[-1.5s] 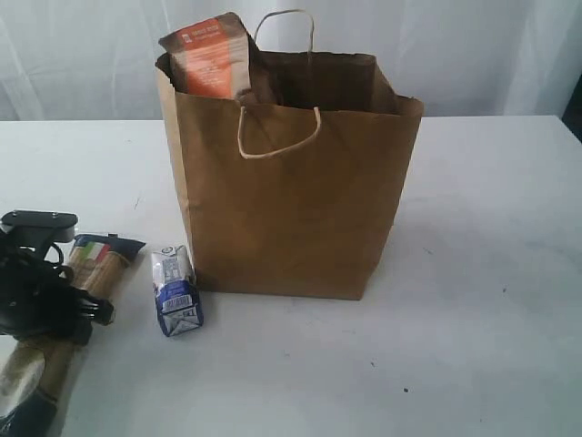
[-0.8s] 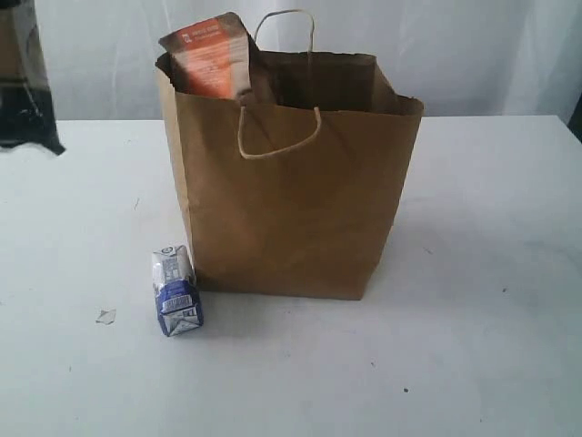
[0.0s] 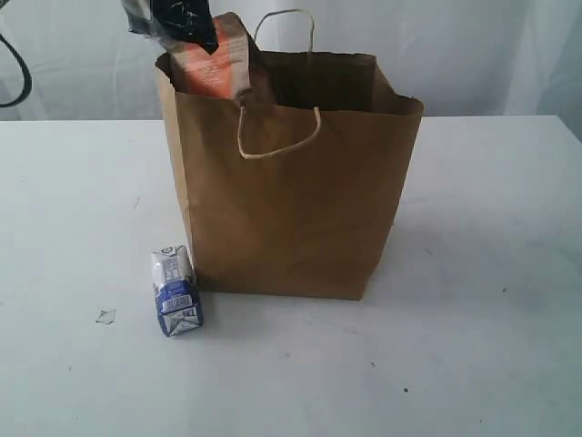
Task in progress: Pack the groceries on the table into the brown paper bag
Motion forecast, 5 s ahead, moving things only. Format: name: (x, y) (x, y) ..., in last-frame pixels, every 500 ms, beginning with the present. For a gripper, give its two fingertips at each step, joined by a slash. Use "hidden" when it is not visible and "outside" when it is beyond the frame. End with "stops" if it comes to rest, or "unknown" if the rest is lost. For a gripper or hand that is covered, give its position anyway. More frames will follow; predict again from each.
spaghetti packet with dark blue ends: (170, 14) (240, 20) (309, 26) (337, 27) (349, 34) (355, 42) (354, 52) (350, 66) (344, 67) (327, 69) (312, 70)
robot's left gripper: outside outside outside outside outside outside outside/(400, 5) outside outside outside outside

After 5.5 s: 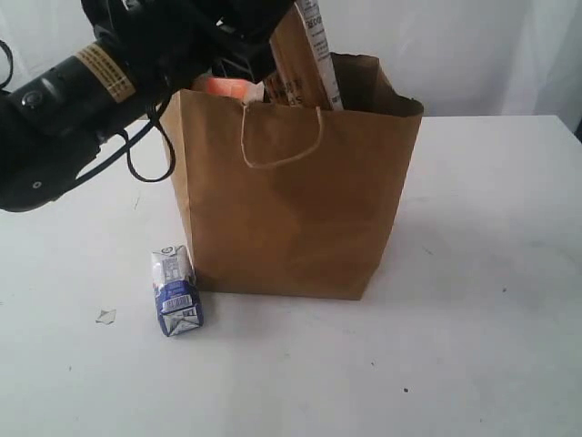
spaghetti packet with dark blue ends: (297, 71) (286, 73) (272, 75) (263, 77) (257, 79) (254, 83) (251, 85) (255, 80) (255, 83) (250, 88) (246, 90)
robot's left gripper: outside outside outside (197, 7)/(244, 6) (183, 16)/(230, 9) (187, 21)/(234, 17) (175, 41)/(222, 37) (192, 13)/(240, 9) (189, 34)/(249, 26) (191, 37)/(251, 29) (184, 52)/(245, 45)

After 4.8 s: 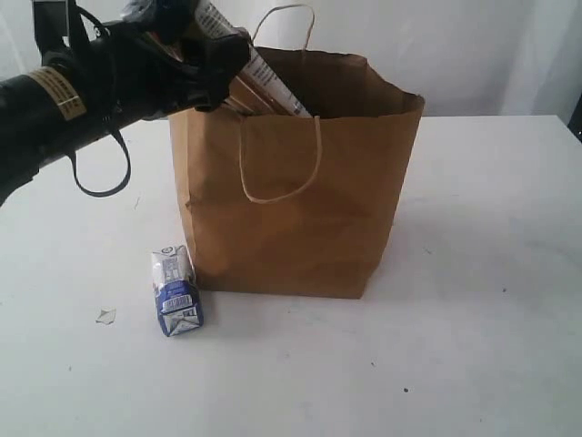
spaghetti packet with dark blue ends: (249, 88) (240, 93) (238, 96) (236, 98) (235, 106) (235, 107) (237, 107) (246, 94) (255, 80) (272, 72) (285, 69)
brown pouch with orange label: (215, 86) (216, 86) (218, 86) (220, 86) (257, 86) (257, 86) (258, 86) stops
robot's left gripper: (190, 45)/(251, 37) (178, 55)/(239, 49) (175, 58)/(236, 53) (165, 77)/(226, 73) (165, 87)/(226, 82) (166, 82)/(225, 75) (158, 85)/(218, 78) (182, 77)/(193, 75) (203, 24)/(212, 22) outside outside

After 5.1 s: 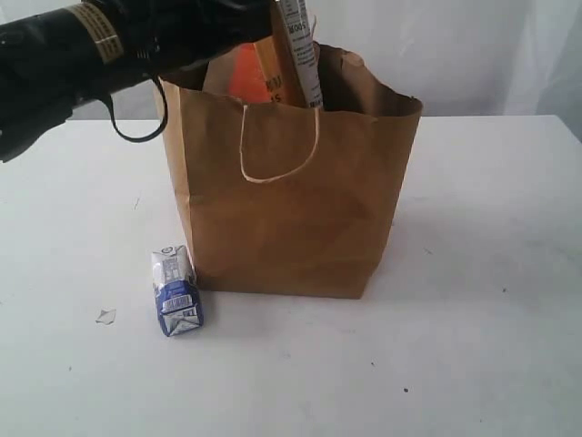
spaghetti packet with dark blue ends: (287, 68) (263, 76) (239, 83) (224, 91) (222, 95) (223, 95) (224, 92) (224, 89) (218, 92) stops
robot's left gripper: outside (210, 19)/(217, 17) (198, 38)/(206, 35) (175, 58)/(183, 57) (175, 58)/(182, 56) (175, 57)/(182, 56) (158, 50)/(207, 43) (118, 23)/(181, 17) (29, 31)/(98, 24) (53, 227)/(118, 214) (139, 266)/(199, 259)

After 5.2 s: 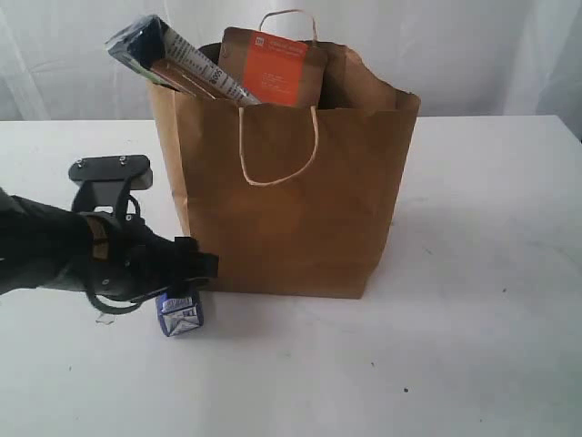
small blue and white carton: (176, 291) (176, 291) (176, 291) (179, 291) (174, 295) (167, 300) (152, 313) (124, 336) (110, 323) (105, 283) (102, 97)
robot's left gripper: (158, 277)/(218, 270) (169, 290)/(227, 281) (162, 299)/(221, 291) (161, 306)/(220, 298) (159, 311)/(217, 304) (164, 316)/(219, 309) (114, 363)/(164, 359) (82, 369)/(154, 362) (82, 350)/(151, 342) (86, 329)/(134, 327) (90, 90)/(139, 80)

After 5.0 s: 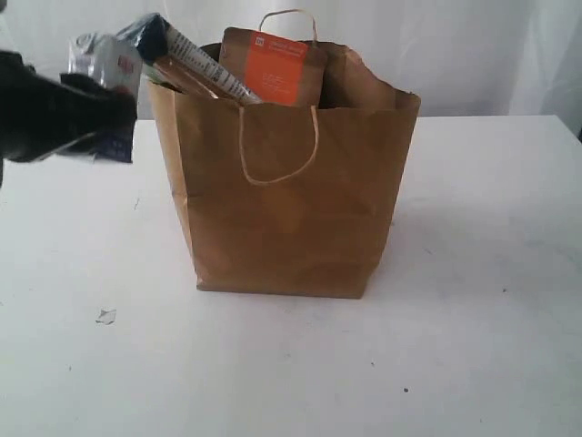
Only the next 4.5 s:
small blue and white carton: (102, 97) (166, 23) (247, 15) (290, 26) (316, 38) (316, 37) hidden hidden hidden hidden
robot's left gripper: (90, 90)/(139, 80) outside outside (306, 12)/(347, 12) (311, 28)/(352, 28) (312, 27)/(353, 25) (312, 15)/(366, 11) outside (120, 5)/outside (20, 129)/(69, 130)

